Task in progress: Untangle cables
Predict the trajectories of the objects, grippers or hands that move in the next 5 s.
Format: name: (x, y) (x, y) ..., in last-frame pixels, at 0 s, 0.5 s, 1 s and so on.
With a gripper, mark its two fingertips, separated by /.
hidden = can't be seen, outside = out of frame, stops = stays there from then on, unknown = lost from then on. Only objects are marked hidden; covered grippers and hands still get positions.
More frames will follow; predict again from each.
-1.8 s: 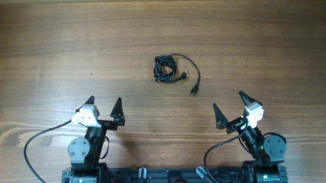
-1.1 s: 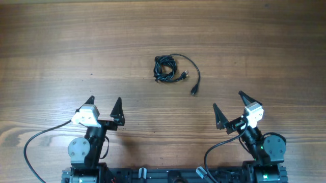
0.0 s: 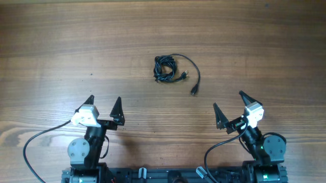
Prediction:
black cable bundle: (172, 71) (172, 71) (172, 71) (172, 71) (172, 71) (172, 71) (172, 71) (172, 71) (171, 66) (171, 57) (170, 48)
robot's left gripper: (93, 96)/(118, 97) (91, 94)/(117, 96) (90, 94)/(116, 96) (91, 75)/(117, 77) (132, 47)/(152, 48) (140, 47)/(157, 46) (154, 62)/(163, 60) (157, 63)/(159, 63) (155, 33)/(155, 33) (158, 35)/(159, 34) (163, 39)/(163, 38)
robot's right gripper: (215, 104)/(239, 92) (214, 104)/(238, 92) (213, 105)/(236, 93) (216, 101)/(240, 88) (210, 58)/(230, 52) (206, 48)/(223, 52) (207, 48)/(222, 52) (207, 48)/(222, 52) (196, 44)/(208, 49) (174, 40)/(184, 45) (177, 49)/(179, 50)

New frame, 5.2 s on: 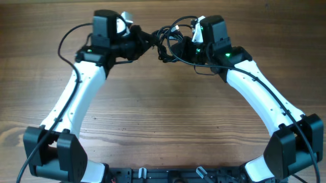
black cable bundle: (170, 45) (196, 65) (198, 69) (201, 73) (203, 76) (202, 77) (192, 80) (179, 64) (171, 78) (164, 92) (157, 103)
robot's left gripper: (154, 38)/(155, 38) (91, 30)/(91, 30) (123, 42)/(130, 38) (168, 60)/(175, 58) (182, 68)/(193, 68) (186, 70)/(192, 69) (187, 67)/(187, 67) (170, 49)/(170, 49) (170, 40)/(170, 40) (151, 93)/(151, 93) (137, 108)/(137, 107)
robot's right gripper: (175, 50)/(177, 50) (198, 68)/(200, 68) (194, 68)/(202, 70) (214, 63)/(222, 68) (215, 63)/(224, 68) (215, 63)/(224, 68) (215, 66)/(223, 71) (201, 45)/(204, 47) (184, 56)/(189, 58) (207, 72)/(213, 76) (183, 80)/(192, 82)

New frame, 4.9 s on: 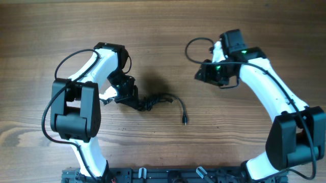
black cable bundle: (157, 103) (157, 102) (157, 99) (166, 95) (179, 95) (192, 96) (200, 84) (202, 82) (199, 87) (197, 91) (196, 91)
robot's left gripper: (137, 107)/(137, 107) (137, 108)/(137, 104) (134, 109)/(135, 102) (125, 73)/(126, 71) (120, 73)/(121, 71) (130, 71)/(130, 70) (149, 54)/(160, 49) (148, 57)/(169, 50) (159, 68)/(176, 63) (173, 77)/(187, 76) (181, 85)/(182, 85)
robot's right gripper: (194, 78)/(203, 80) (142, 97)/(158, 99) (151, 99)/(152, 100) (171, 77)/(172, 78) (174, 94)/(175, 95) (193, 94)/(194, 95) (213, 67)/(215, 69) (215, 64)/(227, 72) (214, 63)/(227, 70) (206, 65)/(220, 70) (205, 66)/(221, 70)

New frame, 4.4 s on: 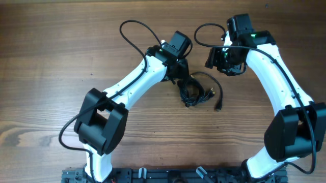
black cable bundle: (197, 91) (196, 91) (192, 77) (171, 57) (157, 48) (164, 46) (167, 50) (162, 59) (145, 68) (144, 67) (162, 54)
robot's left gripper: (171, 75)/(185, 73) (179, 86)/(184, 86) (177, 71)/(177, 71) (154, 53)/(155, 52) (150, 56)/(150, 56) (156, 54)/(156, 54) (157, 54)/(156, 54) (153, 68)/(153, 67) (119, 68)/(119, 68) (129, 65)/(129, 65) (152, 56)/(152, 56)
robot's right gripper: (206, 65)/(220, 70) (206, 66)/(221, 70) (195, 60)/(207, 63) (183, 53)/(191, 53) (155, 61)/(165, 61) (159, 52)/(165, 53) (163, 51)/(165, 51) (170, 74)/(172, 74) (199, 58)/(199, 58) (186, 55)/(189, 56) (169, 58)/(174, 58)

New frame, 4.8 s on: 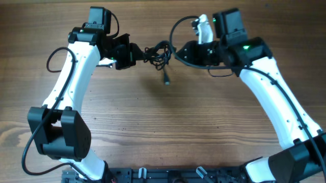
black cable bundle: (160, 56) (165, 51) (158, 45) (148, 62) (154, 68) (163, 56) (158, 71) (151, 87) (148, 92) stops
robot's left gripper: (145, 57)/(145, 57) (154, 54)/(154, 54) (151, 53)/(151, 53) (137, 67)/(137, 66) (143, 70)/(143, 70) (155, 47)/(155, 46) (148, 74)/(148, 74) (143, 92)/(143, 90) (132, 94)/(139, 80) (125, 74)/(149, 69) (126, 70)/(150, 66)
robot's right gripper: (174, 56)/(179, 56) (166, 56)/(175, 57) (159, 55)/(162, 56) (176, 59)/(177, 59) (183, 52)/(187, 53) (173, 57)/(177, 58) (173, 58)/(178, 59) (186, 61)/(191, 62) (187, 61)/(192, 62) (185, 59)/(192, 60) (185, 59)/(193, 60)

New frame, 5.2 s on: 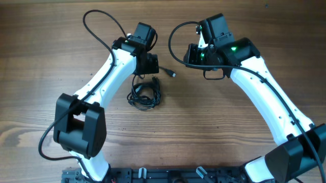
black cable bundle: (147, 92) (147, 92) (147, 92) (151, 84) (156, 74) (159, 69) (160, 72) (160, 74) (158, 69) (155, 68) (152, 67)
robot's left gripper: (127, 70)/(152, 68) (139, 79)/(159, 83) (128, 90)/(144, 90) (131, 111)/(139, 107) (144, 113)/(144, 112) (146, 71)/(146, 71) (147, 75)/(148, 75) (147, 76)/(147, 76) (155, 66)/(155, 66) (155, 67)/(155, 67) (135, 66)/(135, 66)
robot's right gripper: (185, 59)/(193, 60) (183, 57)/(193, 59) (184, 57)/(193, 59) (184, 57)/(193, 59) (184, 57)/(193, 59) (157, 57)/(165, 54) (161, 69)/(168, 65) (165, 72)/(168, 70) (177, 55)/(178, 55) (188, 59)/(190, 60) (185, 55)/(190, 56)

